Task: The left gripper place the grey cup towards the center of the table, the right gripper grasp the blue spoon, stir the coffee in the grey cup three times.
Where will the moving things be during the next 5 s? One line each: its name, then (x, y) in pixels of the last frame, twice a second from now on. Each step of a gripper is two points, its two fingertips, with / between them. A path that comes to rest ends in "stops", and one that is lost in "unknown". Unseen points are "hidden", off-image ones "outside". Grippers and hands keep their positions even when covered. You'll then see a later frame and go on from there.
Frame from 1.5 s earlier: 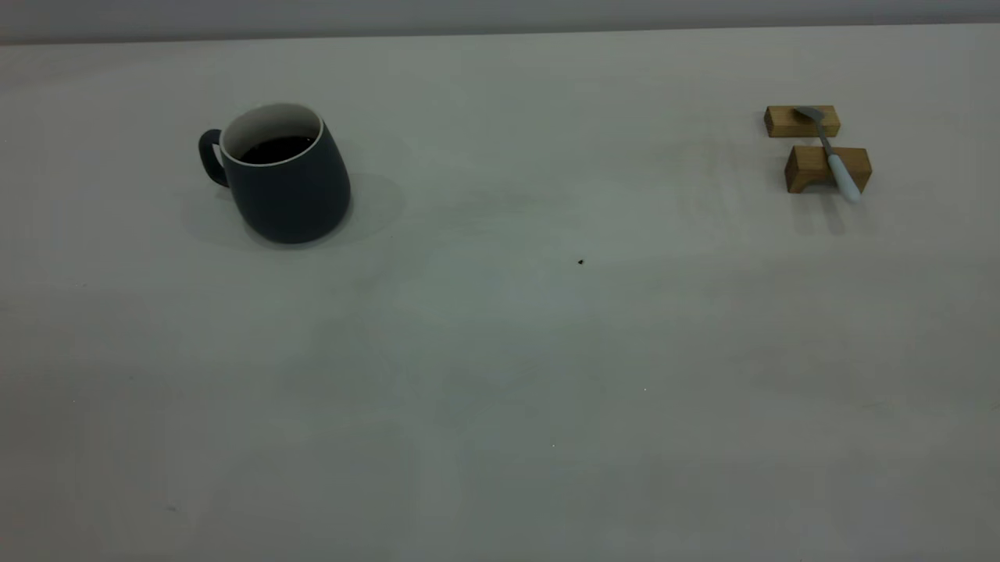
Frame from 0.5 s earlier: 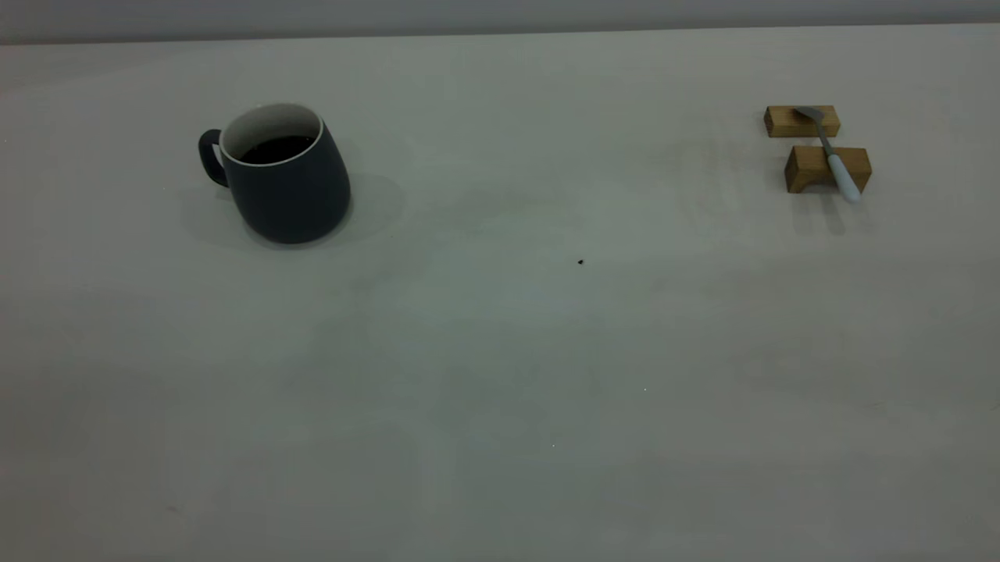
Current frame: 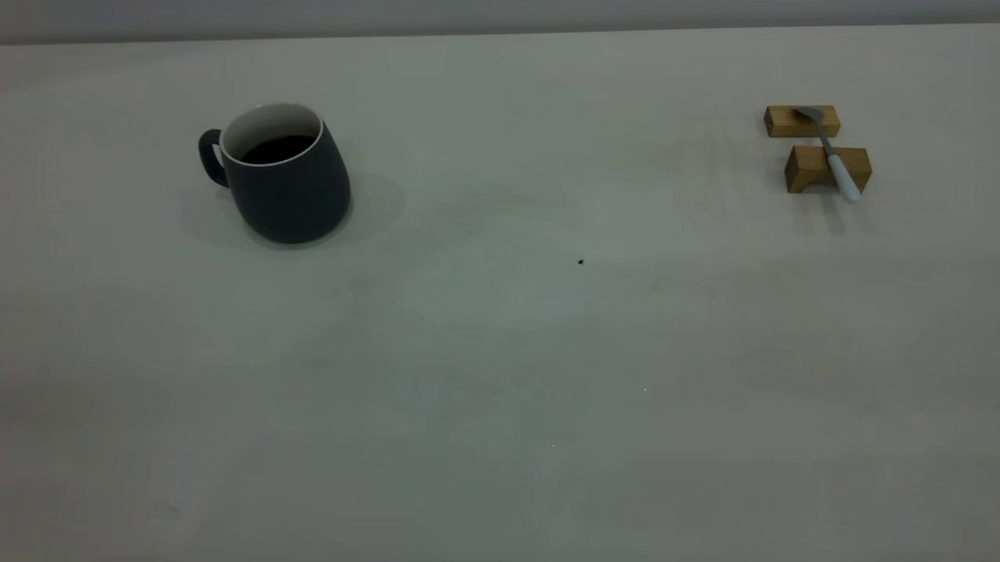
dark grey cup of coffee: (281, 172) (281, 172) (281, 172) (281, 172) (281, 172) (281, 172) (281, 172) (284, 176) (334, 181) (420, 183) (507, 178)
robot's left gripper: outside outside outside outside/(20, 13) (123, 58)/(114, 117) (205, 94)/(180, 147) (238, 118)/(213, 168) (226, 139)/(213, 165) (268, 148)/(263, 167) (367, 151)/(363, 171) (467, 141)/(463, 161)

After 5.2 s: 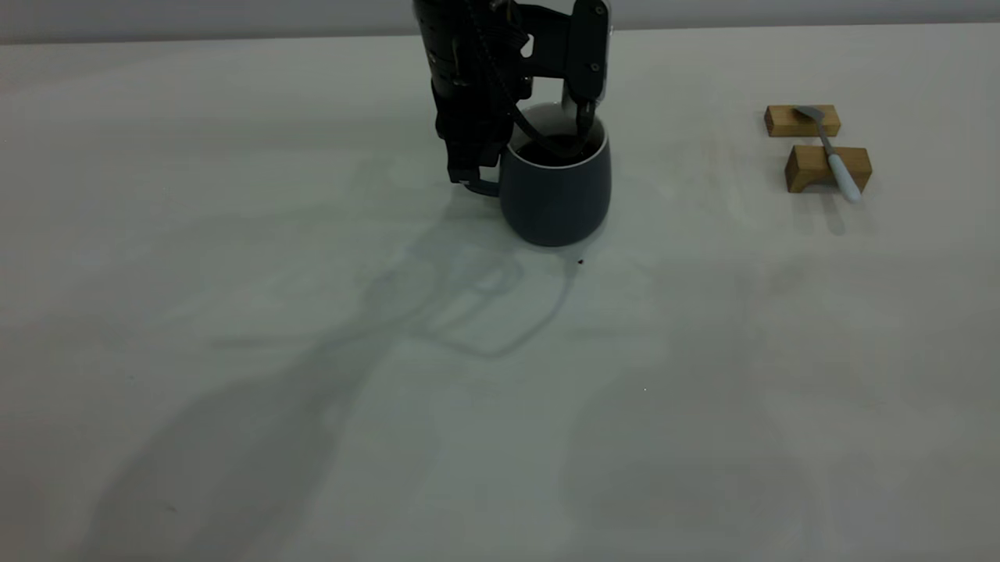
robot's left gripper: (493, 146)/(489, 166) (501, 144)/(496, 168) (509, 85)/(501, 149) outside outside outside outside outside outside stops

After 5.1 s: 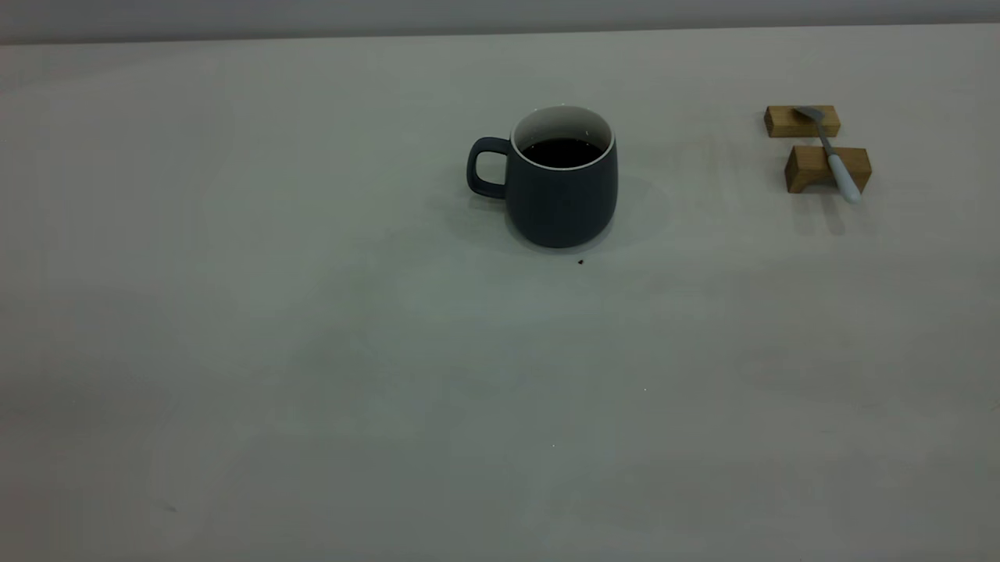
blue-handled spoon: (831, 153) (831, 153) (831, 153) (831, 153) (831, 153) (835, 153) (840, 153) (845, 153) (766, 106) (684, 57) (602, 9)
robot's right gripper: outside outside outside (968, 76)/outside (838, 187)/(923, 176) (808, 189)/(880, 172) (824, 207)/(894, 190) (844, 208)/(865, 202) (837, 76)/(852, 77) outside outside

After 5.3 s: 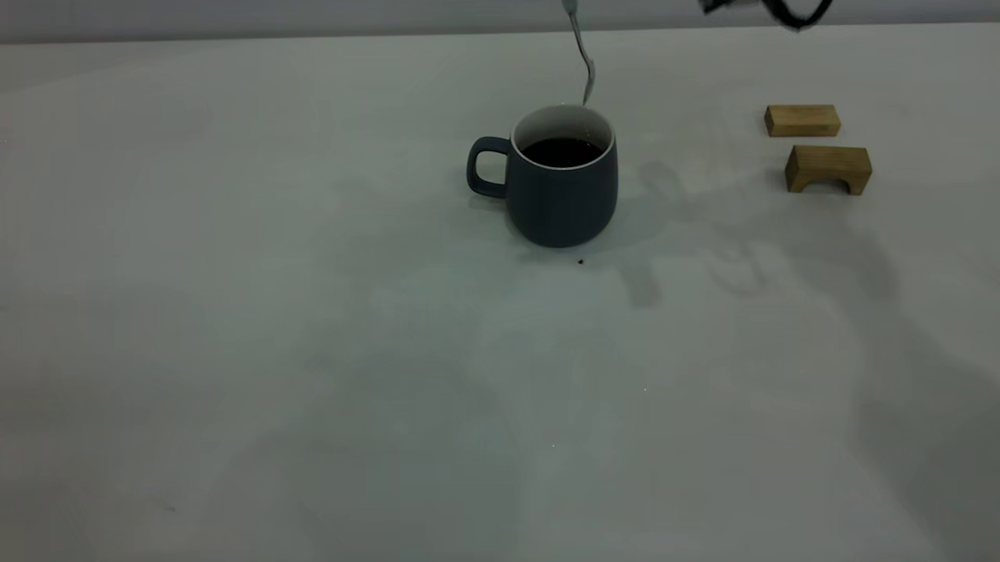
blue-handled spoon: (578, 34) (559, 82) (525, 116) (539, 123) (538, 119) (526, 105) (546, 115) (543, 113) (523, 97) (530, 119) (538, 142)
robot's right gripper: outside (515, 13)/(517, 27) (490, 65)/(490, 77) (500, 72)/(499, 85) (514, 93)/(513, 104) (481, 53)/(479, 63) (521, 83)/(521, 94) (486, 58)/(485, 67) (486, 46)/(486, 58) (514, 92)/(514, 104) (522, 125)/(531, 151)

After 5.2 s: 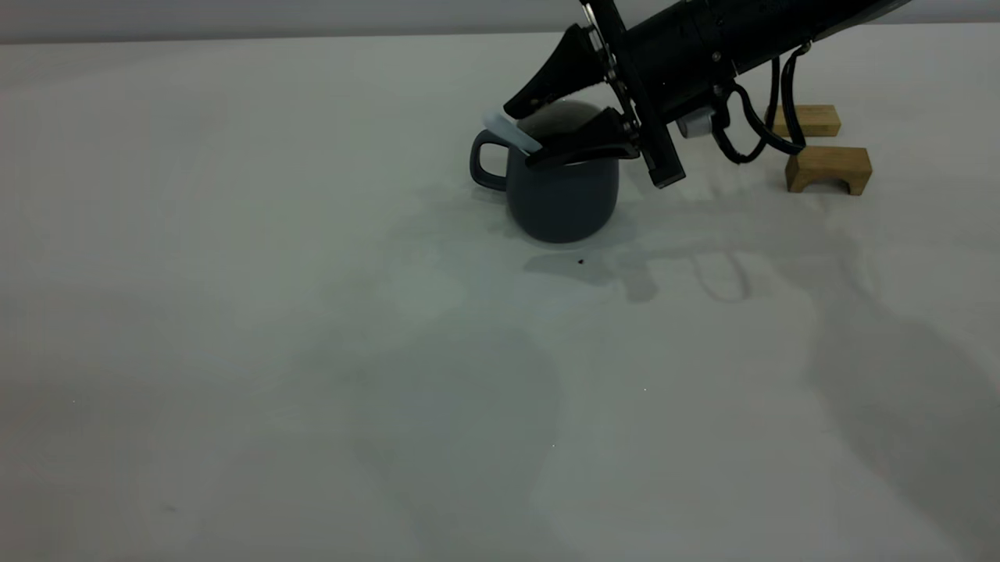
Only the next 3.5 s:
robot's right gripper: (515, 113)/(534, 163) outside/(583, 47) outside outside outside outside outside outside

